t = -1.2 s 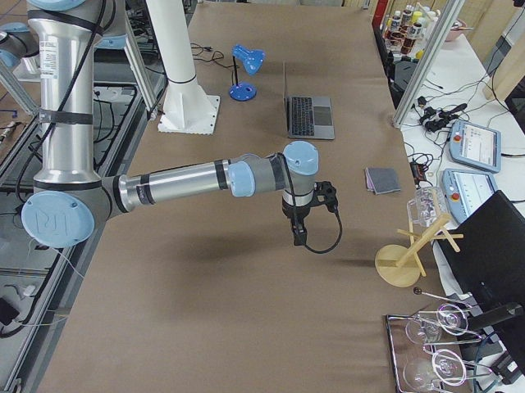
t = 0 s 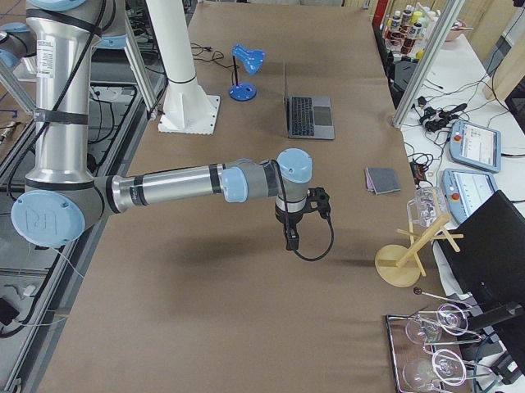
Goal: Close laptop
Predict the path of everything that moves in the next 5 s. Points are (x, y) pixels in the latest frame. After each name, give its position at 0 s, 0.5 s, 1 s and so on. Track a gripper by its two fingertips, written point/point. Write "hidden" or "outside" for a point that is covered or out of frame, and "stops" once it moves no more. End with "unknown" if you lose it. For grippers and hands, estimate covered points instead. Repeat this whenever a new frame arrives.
right gripper: (292, 250)/(292, 248) (290, 250)/(290, 249) (289, 247)/(289, 246) (289, 242)/(289, 240) (283, 195)/(283, 193) (278, 145)/(278, 144) (272, 112)/(272, 110) (269, 102)/(269, 100) (278, 100)/(278, 99) (287, 99)/(287, 98) (300, 103)/(300, 102)
left gripper: outside outside outside outside outside outside (282, 37)/(282, 36) (274, 55)/(274, 53) (275, 63)/(275, 61) (280, 65)/(280, 63) (293, 68)/(293, 66)

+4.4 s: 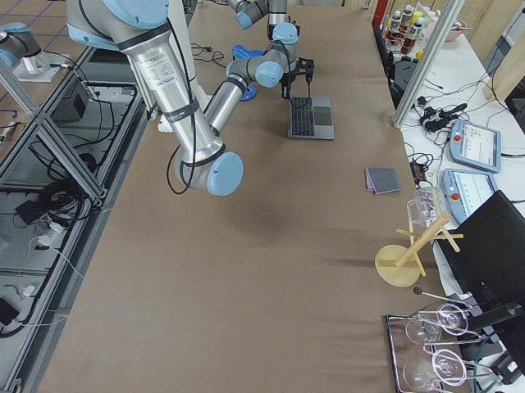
right gripper: (285, 99)/(285, 97) (299, 103)/(299, 101) (312, 107)/(312, 105) (322, 118)/(322, 117) (327, 125)/(327, 124) (324, 152)/(324, 150) (319, 184)/(319, 182) (316, 214)/(316, 212) (313, 239)/(313, 237) (310, 265)/(310, 262) (309, 276)/(309, 274)
left gripper: (278, 65)/(278, 63) (292, 68)/(292, 66) (305, 71)/(305, 70) (316, 87)/(316, 85) (322, 94)/(322, 93) (313, 68)/(313, 66) (302, 38)/(302, 36) (294, 17)/(294, 16) outside outside outside

